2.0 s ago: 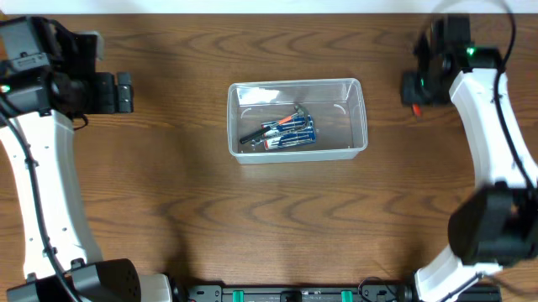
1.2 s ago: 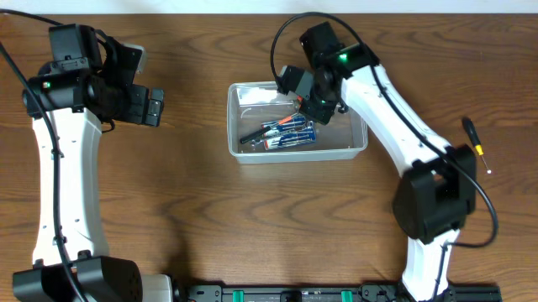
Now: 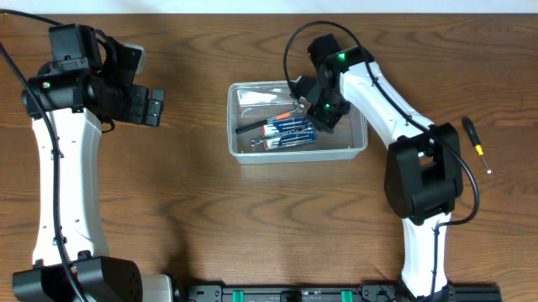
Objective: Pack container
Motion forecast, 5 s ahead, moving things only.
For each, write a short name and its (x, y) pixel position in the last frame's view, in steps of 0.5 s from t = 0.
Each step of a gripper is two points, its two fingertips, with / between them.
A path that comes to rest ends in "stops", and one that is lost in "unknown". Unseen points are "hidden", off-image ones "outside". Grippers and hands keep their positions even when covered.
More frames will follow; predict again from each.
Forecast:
black and yellow screwdriver: (476, 143) (476, 143) (476, 143) (476, 143) (476, 143) (476, 143) (476, 143) (476, 143) (476, 144) (473, 144) (470, 129)
robot's right gripper: (319, 128)/(328, 116) (451, 81)/(502, 65) (502, 112)/outside (468, 130)/(506, 131) (458, 140)/(494, 140) (458, 141)/(493, 141) (456, 144)/(492, 142) (465, 145)/(484, 144) (468, 145)/(479, 144) (470, 144)/(477, 144) (469, 143)/(475, 143)

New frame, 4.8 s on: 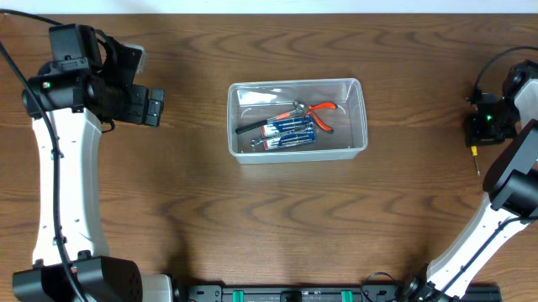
black and yellow screwdriver: (473, 144) (466, 107) hidden (317, 112) (319, 134) (321, 124) (335, 131) stops
robot's left gripper: (116, 97)/(160, 108) (121, 95)/(165, 107) (114, 96)/(159, 104) (107, 97)/(153, 102) (107, 97)/(153, 102) (109, 95)/(154, 100) (137, 91)/(181, 102) (151, 100)/(199, 122) (136, 168)/(187, 181) (131, 177)/(182, 186) (130, 177)/(182, 186)
robot's right gripper: (471, 144)/(476, 144) (462, 97)/(467, 96) (325, 70)/(327, 64) (314, 114)/(315, 110) (316, 135)/(318, 131) (309, 112)/(325, 87) (407, 56)/(453, 52) (437, 79)/(491, 82) (409, 161)/(460, 161) (402, 191)/(451, 190) (398, 193)/(448, 190)

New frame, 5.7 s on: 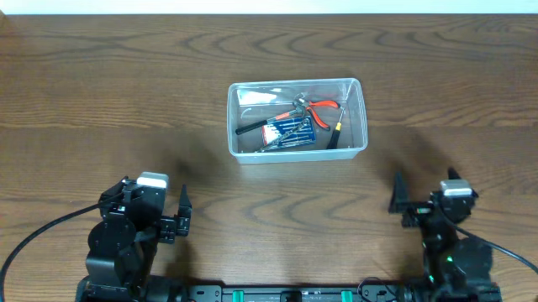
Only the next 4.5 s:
robot's left gripper: (130, 178)/(182, 187) (130, 178)/(182, 187) (130, 178)/(182, 187) (130, 178)/(181, 187) (136, 185)/(187, 189) (157, 168)/(202, 172) stops

